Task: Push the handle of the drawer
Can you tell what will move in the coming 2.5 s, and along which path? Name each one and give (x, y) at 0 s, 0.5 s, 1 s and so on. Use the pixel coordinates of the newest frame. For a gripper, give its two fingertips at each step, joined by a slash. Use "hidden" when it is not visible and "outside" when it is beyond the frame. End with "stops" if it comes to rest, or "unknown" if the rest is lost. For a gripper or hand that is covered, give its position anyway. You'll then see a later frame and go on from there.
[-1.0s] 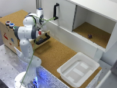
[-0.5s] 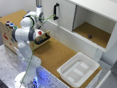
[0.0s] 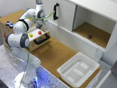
wooden drawer with black handle: (37, 38) (37, 38) (37, 38) (37, 38) (35, 37) (33, 35)
gripper: (46, 29)/(42, 26) (53, 36)/(48, 33) (54, 43)/(49, 39) (51, 43)/(49, 41) (47, 39)/(47, 39) (43, 37)/(43, 37)

